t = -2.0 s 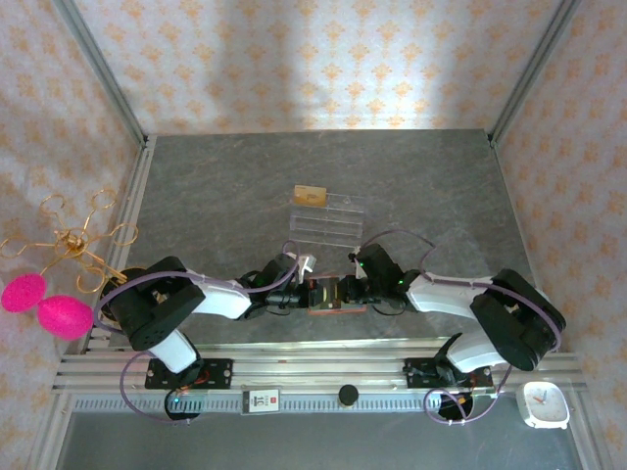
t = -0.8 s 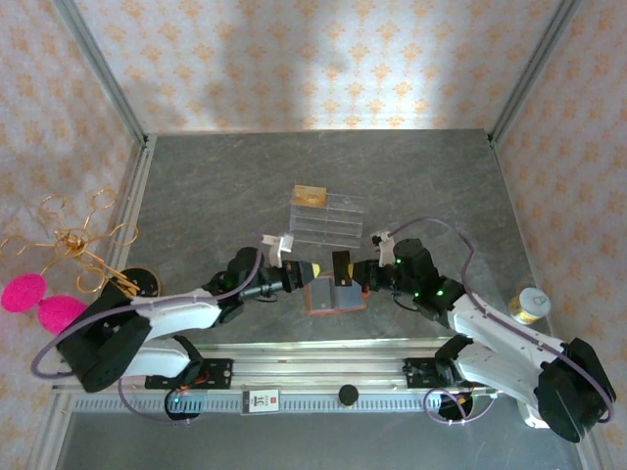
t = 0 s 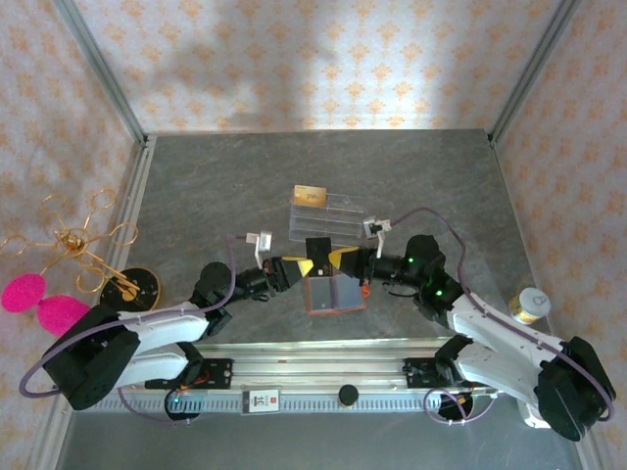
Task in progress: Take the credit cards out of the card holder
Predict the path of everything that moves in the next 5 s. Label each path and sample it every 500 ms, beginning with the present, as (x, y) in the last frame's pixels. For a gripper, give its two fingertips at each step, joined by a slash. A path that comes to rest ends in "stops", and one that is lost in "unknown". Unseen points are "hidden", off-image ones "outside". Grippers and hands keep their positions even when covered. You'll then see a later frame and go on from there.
black credit card: (318, 257) (322, 251) (338, 192) (352, 186) (346, 195) stops
robot's left gripper: (311, 262)/(312, 263) (319, 252)/(319, 252) (341, 191)/(341, 191) (352, 186)/(352, 186) (339, 201)/(339, 201) (342, 194)/(342, 194) (347, 190)/(347, 190) (345, 197)/(345, 197) stops
robot's right gripper: (331, 256)/(331, 256) (340, 251)/(342, 250) (371, 253)/(373, 253) (379, 263)/(380, 263) (381, 267)/(382, 267) stops

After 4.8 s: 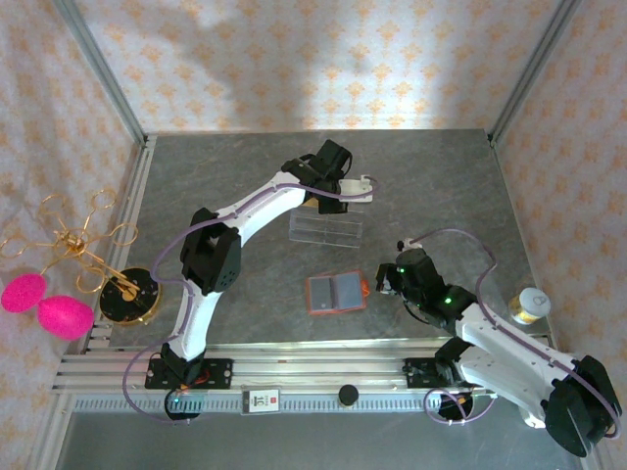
robot's left gripper: (344, 200)/(344, 200) (345, 194)/(345, 199) (346, 177)/(349, 191) (348, 159)/(354, 173) (305, 154)/(327, 168) (273, 235)/(294, 241) (279, 243)/(287, 244) (303, 282)/(303, 282) (310, 283)/(310, 283) (340, 284)/(340, 284) (345, 293)/(345, 293)
robot's right gripper: (381, 269)/(381, 269) (381, 270)/(382, 270) (380, 270)/(382, 270) (371, 269)/(381, 270) (335, 278)/(348, 275) (315, 291)/(329, 284) (321, 289)/(321, 289) (320, 282)/(320, 282) (316, 283)/(321, 282) (337, 271)/(350, 271) (351, 277)/(353, 277)

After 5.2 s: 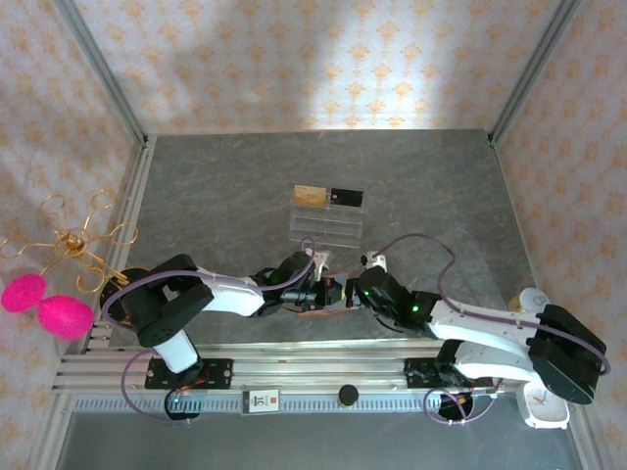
black credit card: (312, 295) (312, 295) (312, 295) (313, 294) (315, 293) (315, 293) (315, 293) (318, 292) (324, 292) (332, 288) (340, 272)
robot's left gripper: (344, 292)/(344, 292) (343, 291)/(343, 291) (318, 289)/(318, 289) (310, 294)/(310, 294) (311, 294)/(311, 294) (311, 294)/(311, 294) (311, 295)/(311, 295) (311, 295)/(311, 295) (311, 297)/(311, 297) (313, 297)/(313, 297) (314, 292)/(314, 292)
robot's right gripper: (349, 283)/(349, 283) (348, 295)/(348, 295) (349, 295)/(349, 295) (349, 295)/(349, 295) (319, 272)/(326, 271) (329, 290)/(334, 291) (326, 290)/(329, 291) (328, 289)/(329, 289) (333, 286)/(341, 287) (337, 289)/(337, 289) (349, 270)/(349, 270)

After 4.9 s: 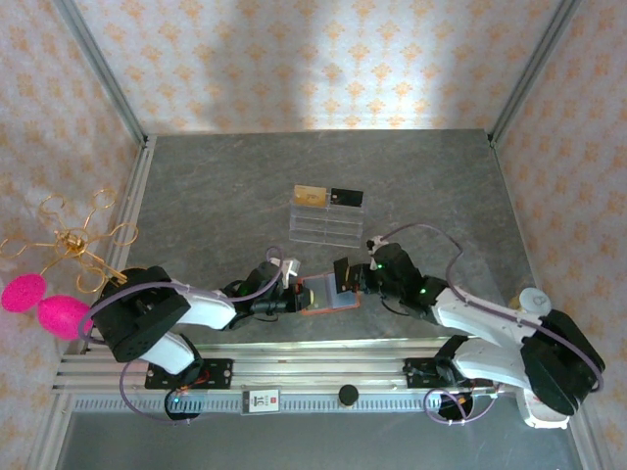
black credit card: (342, 275) (331, 258) (321, 254) (324, 239) (344, 205) (350, 187) (344, 191) (342, 192) (345, 194) stops
robot's left gripper: (313, 296)/(313, 296) (307, 261)/(312, 264) (308, 260)/(310, 264) (312, 261)/(312, 261) (336, 212)/(336, 212) (340, 185)/(340, 185) (336, 195)/(336, 195) (338, 194)/(338, 194) (341, 192)/(341, 192) (338, 196)/(338, 196) (338, 185)/(339, 194)
robot's right gripper: (349, 273)/(349, 273) (341, 257)/(341, 257) (331, 250)/(332, 250) (329, 250)/(329, 250) (364, 247)/(368, 247) (377, 258)/(379, 258) (382, 263)/(384, 264) stops

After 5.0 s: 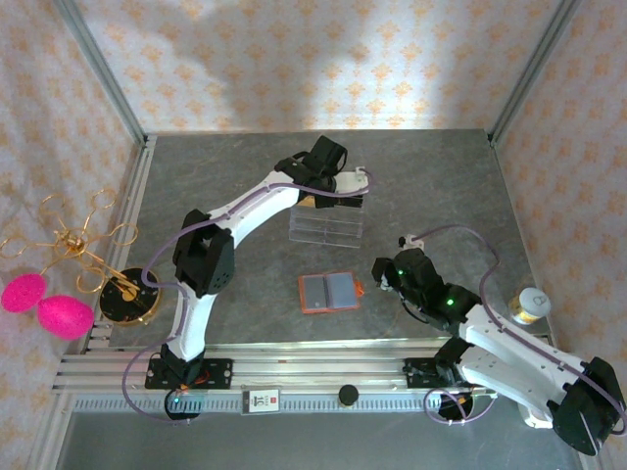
robot's left gripper: (338, 185)/(339, 194) (309, 129)/(329, 147) (274, 221)/(298, 225) (270, 238)/(285, 238) (282, 263)/(289, 262) (284, 281)/(294, 279) (278, 274)/(291, 272) (288, 282)/(292, 282) (295, 290)/(295, 290) (301, 290)/(301, 290) (313, 289)/(313, 289)
robot's right gripper: (377, 262)/(383, 264) (357, 263)/(365, 264) (321, 277)/(334, 274) (305, 290)/(319, 283) (315, 289)/(315, 289) (311, 287)/(321, 284) (306, 292)/(317, 287) (313, 290)/(313, 290) (317, 286)/(317, 286) (316, 285)/(316, 285) (318, 279)/(327, 278)

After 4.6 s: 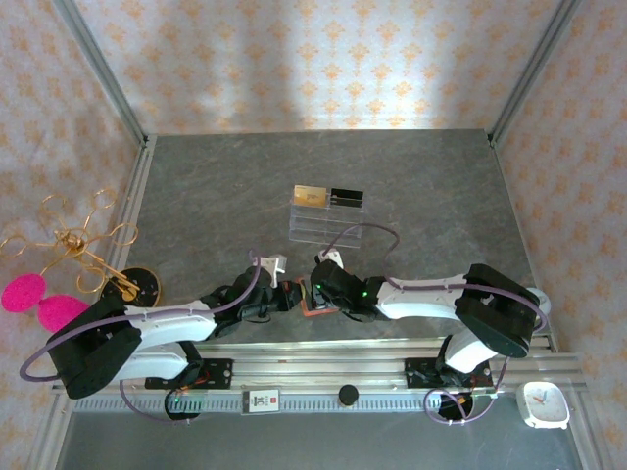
black credit card: (313, 295) (315, 295) (316, 296) (318, 295) (318, 293) (318, 294) (318, 295) (317, 296) (317, 296) (321, 293) (324, 288)
robot's left gripper: (304, 289)/(304, 289) (318, 290)/(318, 290) (343, 287)/(345, 287) (342, 273)/(348, 272) (332, 265)/(339, 264) (309, 288)/(312, 288) (310, 288)/(313, 288) (306, 298)/(307, 298) (302, 297)/(303, 297) (303, 292)/(303, 292) (313, 286)/(317, 287)
robot's right gripper: (316, 285)/(316, 285) (322, 274)/(332, 272) (348, 278)/(361, 277) (352, 282)/(360, 282) (351, 293)/(353, 293) (349, 291)/(352, 291) (322, 280)/(327, 279) (323, 287)/(329, 286) (324, 289)/(329, 289) (330, 288)/(330, 288) (336, 282)/(336, 282)

